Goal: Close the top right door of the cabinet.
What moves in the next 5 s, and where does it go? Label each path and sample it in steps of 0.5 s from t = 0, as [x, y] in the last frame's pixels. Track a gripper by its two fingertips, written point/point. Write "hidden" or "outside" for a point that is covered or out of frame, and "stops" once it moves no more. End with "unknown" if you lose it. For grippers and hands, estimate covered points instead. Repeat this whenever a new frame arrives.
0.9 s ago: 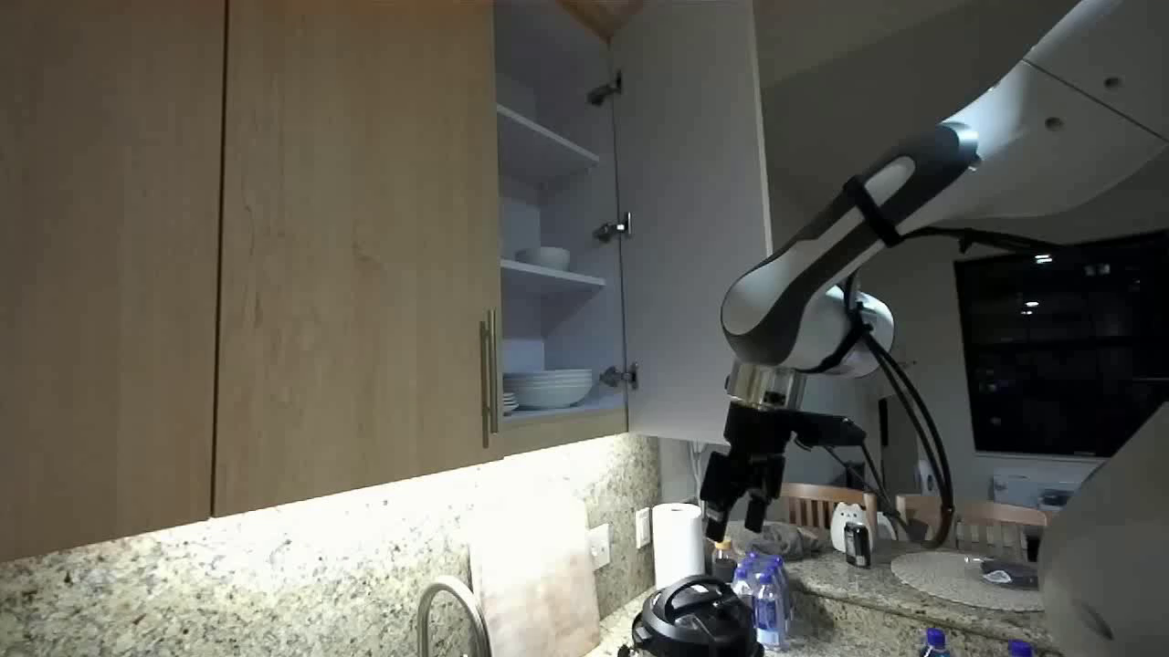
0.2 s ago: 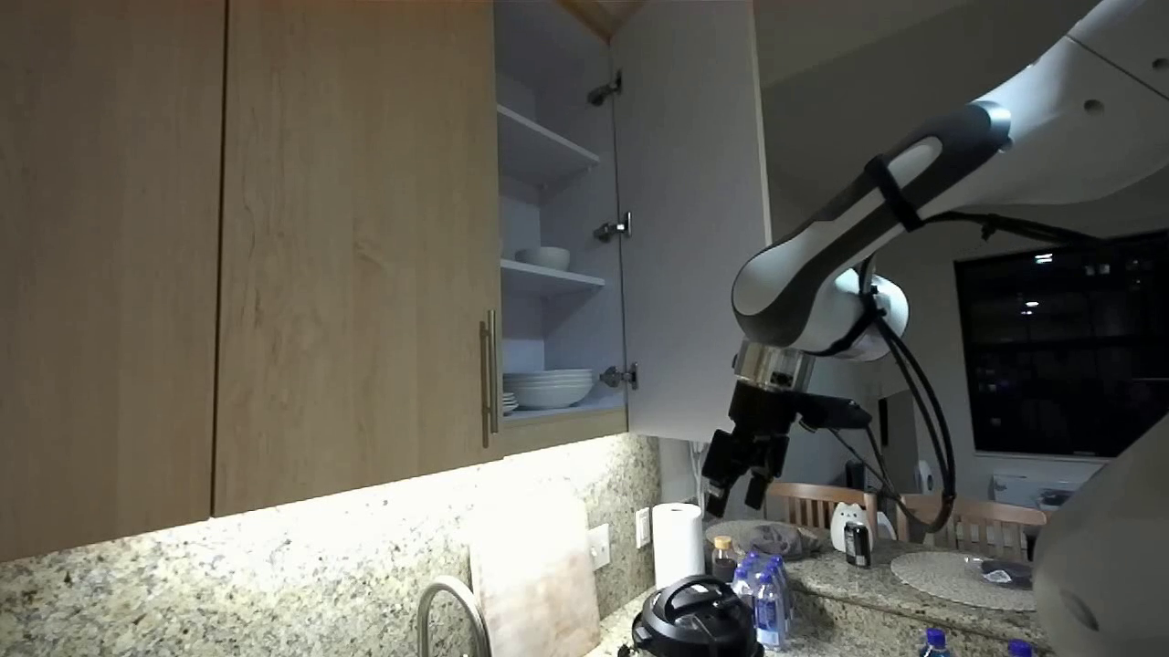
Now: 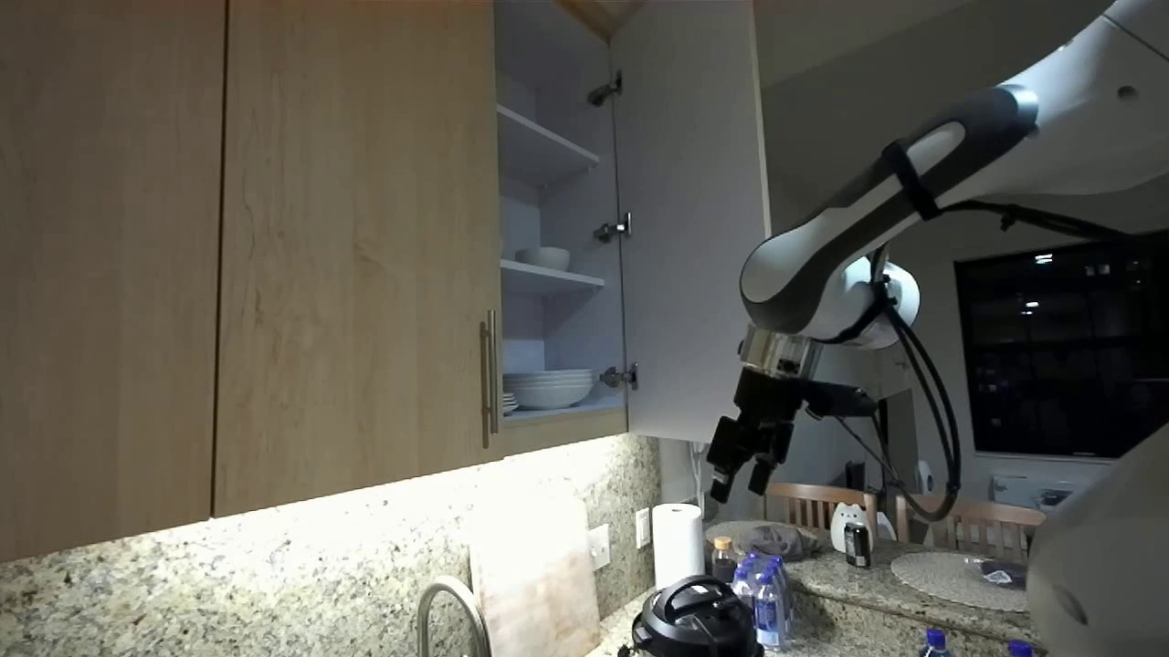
wooden cabinet door: [690, 212] [690, 212] [690, 212] [690, 212] [690, 212] [690, 212] [690, 212] [690, 212] [684, 209] [670, 205] [648, 201]
gripper: [756, 492]/[720, 499] [787, 426]/[752, 436] [818, 360]/[796, 366] [822, 310]/[819, 311] [829, 294]/[824, 294] [815, 286]/[811, 287] [796, 281]/[793, 281] [778, 279]/[775, 279] [767, 277]/[764, 277] [730, 275]/[728, 275] [686, 275]/[684, 274]

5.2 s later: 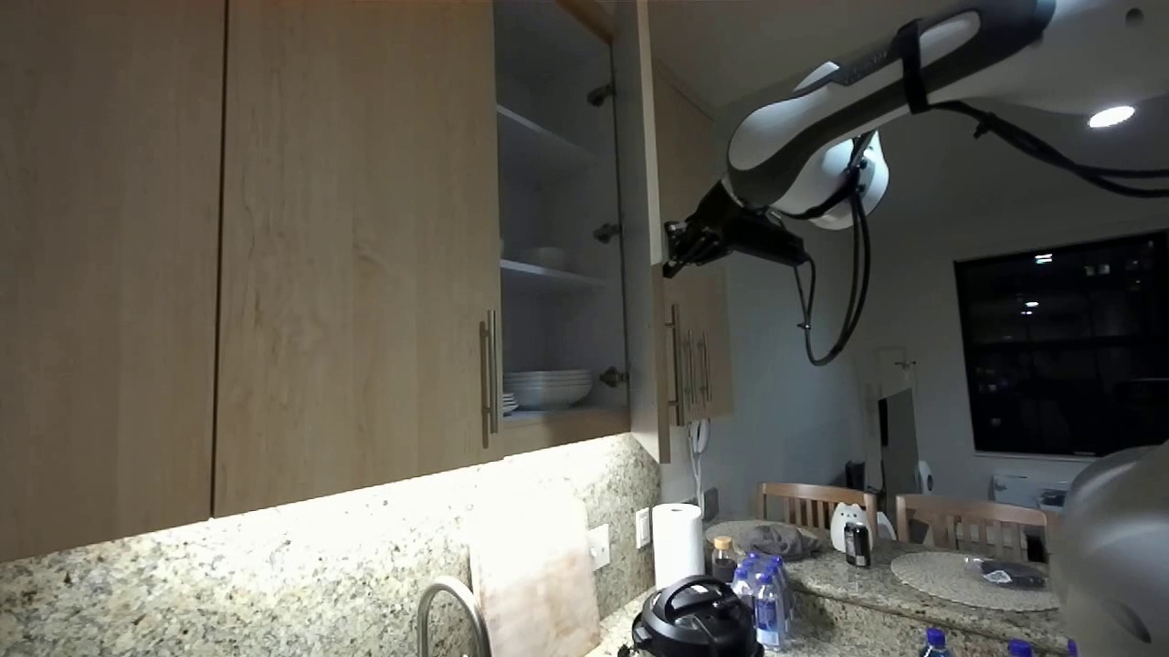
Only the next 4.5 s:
wooden cabinet door: [637, 199] [612, 197] [590, 197] [575, 199] stops
gripper: [668, 274]/[666, 273] [627, 268]/[625, 268] [575, 273]/[573, 273] [533, 267]/[531, 267] [539, 293]/[538, 293] [639, 393]/[637, 394] [741, 453]/[740, 454] [789, 422]/[789, 423] [802, 407]/[802, 408] [790, 394]/[789, 395]

